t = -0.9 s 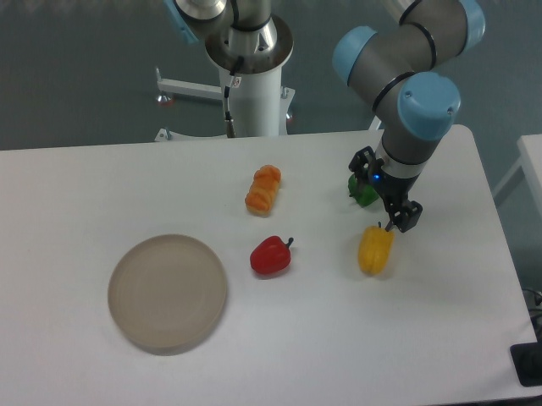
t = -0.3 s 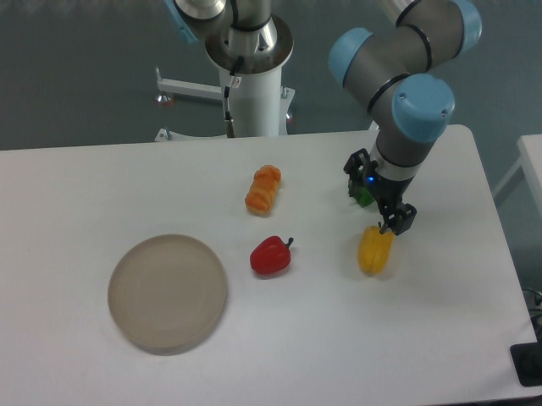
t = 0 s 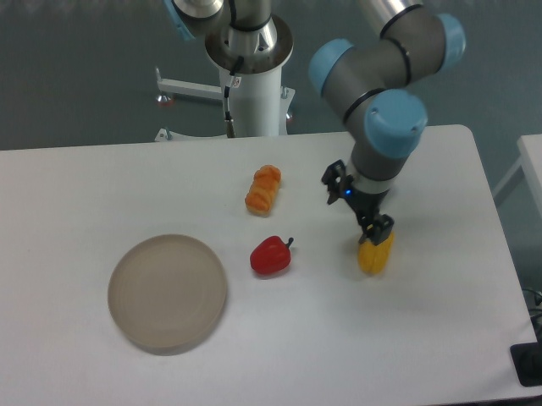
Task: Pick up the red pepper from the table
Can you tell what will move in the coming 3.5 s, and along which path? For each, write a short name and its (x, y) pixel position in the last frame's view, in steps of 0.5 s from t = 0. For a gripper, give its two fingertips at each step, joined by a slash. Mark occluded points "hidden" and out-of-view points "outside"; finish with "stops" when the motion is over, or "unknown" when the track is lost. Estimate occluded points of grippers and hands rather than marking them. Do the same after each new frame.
red pepper: (271, 255) (271, 255) (271, 255) (269, 257) (274, 254) (286, 248) (319, 233) (347, 225)
gripper: (365, 237)/(335, 202) (323, 259)/(293, 226) (300, 271)/(273, 238) (290, 268)/(264, 235) (278, 264)/(266, 248) (293, 249)/(288, 243) (320, 234)/(315, 229) (356, 227)/(351, 222)

